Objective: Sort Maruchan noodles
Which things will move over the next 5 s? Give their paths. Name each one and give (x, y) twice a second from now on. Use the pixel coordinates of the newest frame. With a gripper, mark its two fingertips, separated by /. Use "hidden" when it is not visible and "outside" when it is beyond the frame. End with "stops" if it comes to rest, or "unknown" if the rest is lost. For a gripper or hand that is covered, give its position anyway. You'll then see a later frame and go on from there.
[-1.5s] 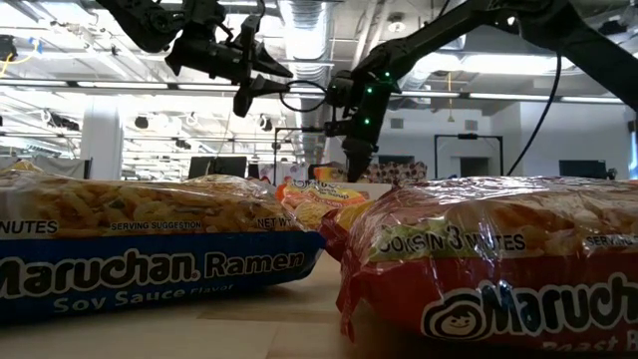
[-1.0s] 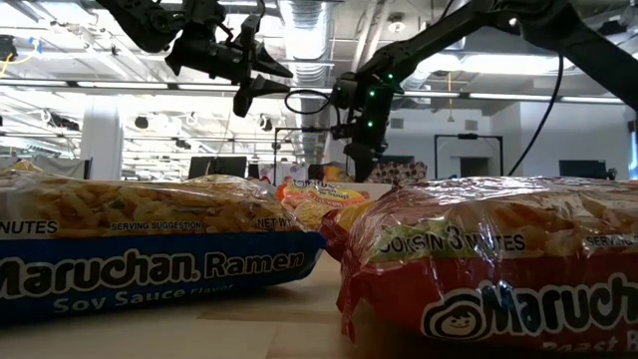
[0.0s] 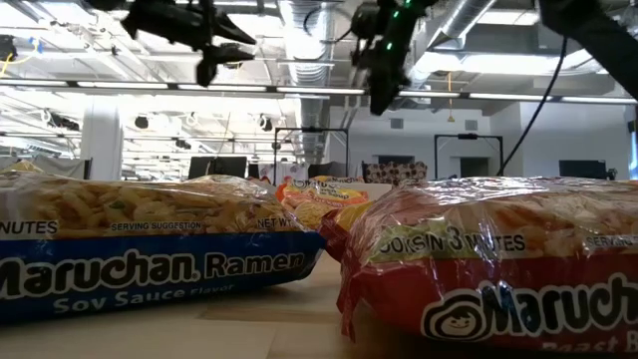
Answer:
dark red roast beef ramen packet: (500, 261) (500, 261) (500, 261) (500, 261) (494, 258) (488, 254) (482, 248) (477, 214) (473, 187) (421, 80) (372, 48)
blue soy sauce ramen packet: (148, 243) (148, 243) (148, 243) (148, 243) (146, 243) (145, 242) (139, 242) (134, 241) stops
robot's left gripper: (253, 54)/(254, 42) (213, 53)/(214, 38) (200, 37)/(198, 18) (188, 34)/(188, 13) (161, 34)/(161, 11) (159, 45)/(160, 24) (161, 45)/(162, 24) (161, 45)/(162, 24) (162, 52)/(165, 32) (171, 78)/(179, 48) (264, 50)/(273, 13)
robot's right gripper: (373, 112)/(379, 114) (390, 38)/(395, 53) (441, 21)/(445, 47) outside/(507, 26) (617, 59)/(583, 142) (595, 198)/(593, 250) (568, 287)/(586, 310) (572, 286)/(572, 286) (500, 129)/(500, 129) (439, 53)/(439, 53) (394, 26)/(394, 26)

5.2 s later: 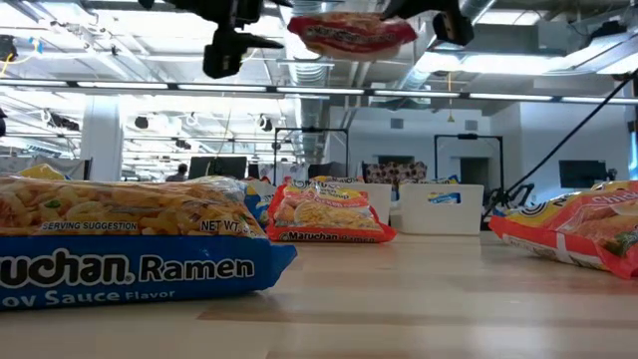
dark red roast beef ramen packet: (352, 36) (336, 31) (320, 25) (309, 24) (308, 27) (308, 33) (276, 77) (253, 133) (250, 166) (248, 185) (241, 188)
robot's left gripper: (283, 46)/(290, 10) (290, 50)/(297, 17) (293, 46)/(298, 14) (296, 31)/(298, 1) (294, 23)/(294, 17) (292, 18)/(292, 18) (265, 48)/(265, 48) (246, 107)/(246, 107) (254, 156)/(254, 156) (241, 175)/(244, 172) (230, 178)/(238, 169)
robot's right gripper: (382, 19)/(382, 19) (371, 19)/(371, 19) (357, 15)/(357, 15) (338, 19)/(338, 19) (335, 19)/(335, 19) (333, 11)/(339, 27) outside outside/(389, 4) (393, 2)/(398, 17) (396, 9)/(401, 24) (396, 9)/(401, 24)

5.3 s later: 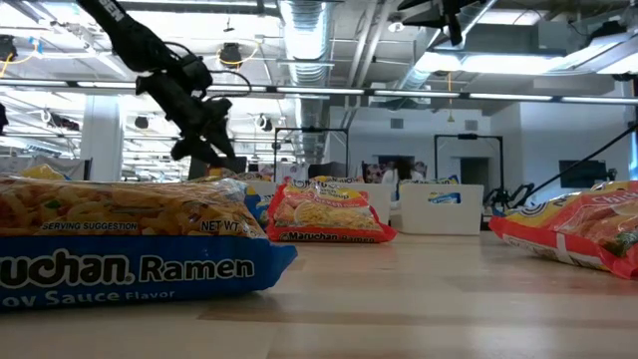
blue soy sauce ramen packet: (566, 209) (566, 209) (566, 209) (566, 209) (566, 209) (566, 209) (570, 209) (581, 204) (554, 187) (500, 162) (448, 142)
robot's left gripper: (226, 165)/(235, 156) (248, 70)/(251, 52) (240, 21)/outside (213, 31)/outside (218, 34)/(214, 5) (217, 35)/(213, 7) (214, 38)/(209, 10) (214, 38)/(209, 10) (214, 39)/(210, 11) (215, 40)/(211, 13) (218, 44)/(214, 19)
robot's right gripper: (396, 7)/(401, 23) outside/(395, 15) (404, 6)/(412, 39) (411, 38)/(427, 73) (491, 165)/(512, 164) (522, 203)/(538, 190) (526, 232)/(539, 217) (541, 238)/(545, 232) (536, 218)/(536, 218) (499, 159)/(499, 159) (424, 104)/(424, 104)

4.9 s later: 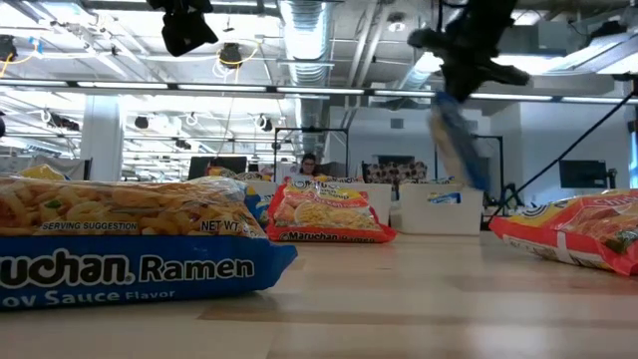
blue soy sauce ramen packet: (458, 143) (409, 141) (426, 177) (426, 187) (426, 188) (426, 186) (426, 186) (427, 186) (428, 186) (429, 185) (443, 178)
robot's left gripper: (216, 40)/(212, 14) (220, 50)/(217, 28) (222, 60)/(222, 42) (221, 62)/(221, 44) (221, 63)/(222, 46) (220, 63)/(221, 46) (222, 64)/(223, 49) (223, 69)/(227, 57) stops
robot's right gripper: (439, 114)/(439, 114) (406, 111)/(407, 111) (412, 156)/(412, 156) (402, 167)/(405, 166) (414, 160)/(426, 157) (410, 140)/(415, 140) (426, 151)/(422, 153) (426, 175)/(420, 176) (423, 179)/(422, 179) (438, 175)/(438, 175) (441, 153)/(441, 153)

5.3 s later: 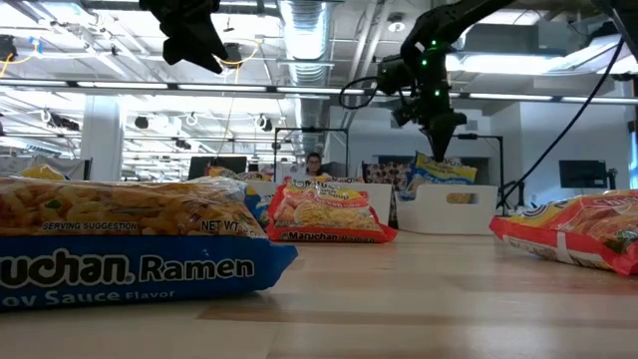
robot's left gripper: (222, 72)/(226, 59) (222, 72)/(226, 59) (222, 72)/(226, 60) (222, 71)/(226, 60) (223, 69)/(226, 56) (223, 69)/(226, 56) (223, 69)/(226, 56) (223, 69)/(226, 56) (216, 69)/(220, 51) (226, 91)/(228, 74) (255, 114)/(257, 97)
robot's right gripper: (439, 163)/(439, 163) (444, 177)/(444, 177) (445, 164)/(445, 164) (437, 165)/(437, 165) (430, 166)/(427, 166) (434, 165)/(427, 160) (427, 166)/(432, 169) (458, 152)/(466, 157) (433, 78)/(439, 88) (458, 30)/(461, 44) (454, 11)/(457, 27)

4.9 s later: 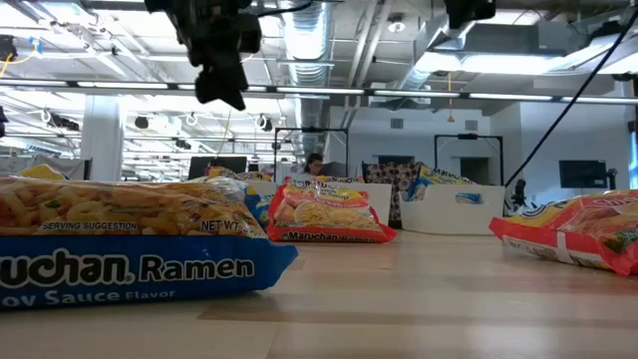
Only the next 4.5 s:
orange chicken ramen packet: (327, 213) (327, 213) (327, 214) (330, 216) (339, 220) (346, 218) (351, 197) (352, 174) (347, 164) (335, 169)
robot's left gripper: (245, 109)/(247, 91) (290, 153)/(294, 140) (302, 188)/(307, 177) (306, 199)/(310, 190) (309, 217)/(312, 210) (311, 210)/(311, 210) (333, 167)/(333, 167) (351, 130)/(351, 130) (352, 119)/(352, 119) (343, 124)/(343, 124)
robot's right gripper: (455, 13)/(458, 29) (456, 2)/(457, 20) (452, 1)/(454, 19) (451, 0)/(453, 19) outside/(443, 15) outside/(440, 18) (435, 3)/(438, 20) (435, 3)/(438, 20) (445, 9)/(450, 25) (446, 64)/(449, 73)

